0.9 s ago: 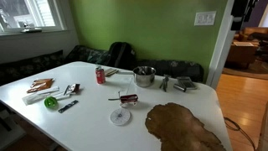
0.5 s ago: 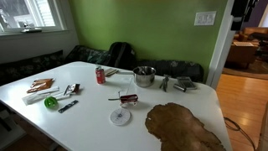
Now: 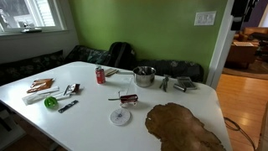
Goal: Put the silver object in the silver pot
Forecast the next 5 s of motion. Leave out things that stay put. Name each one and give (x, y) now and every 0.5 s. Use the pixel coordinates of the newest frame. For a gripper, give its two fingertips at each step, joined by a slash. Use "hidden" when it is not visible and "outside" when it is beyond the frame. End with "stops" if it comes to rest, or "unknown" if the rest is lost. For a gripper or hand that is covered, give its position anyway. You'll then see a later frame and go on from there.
gripper: (243, 22)/(235, 30) (243, 22)/(235, 30) (230, 30)/(222, 38) (208, 44)/(199, 50) (203, 47)/(195, 51) (210, 62)/(203, 63) (207, 61)/(200, 62) (199, 71)/(192, 70) (196, 73)/(188, 72) (187, 83)/(180, 86) (181, 84)/(178, 87)

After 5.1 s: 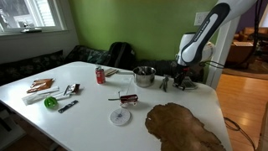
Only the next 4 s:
silver metal cylinder: (178, 87) (175, 86) (175, 86) (175, 86) (175, 86) (174, 86) (163, 75) (156, 69) (150, 67)
gray calculator: (187, 83) (187, 83) (187, 83) (187, 83) (186, 83) (180, 82) stops
gripper: (180, 85)/(177, 87) (167, 77)/(167, 77) (171, 77)/(168, 78) (180, 80)/(173, 83) (179, 84)/(175, 87) (176, 85)/(174, 87) (165, 77)/(163, 79) (160, 72)/(158, 73) (148, 63)/(146, 65)

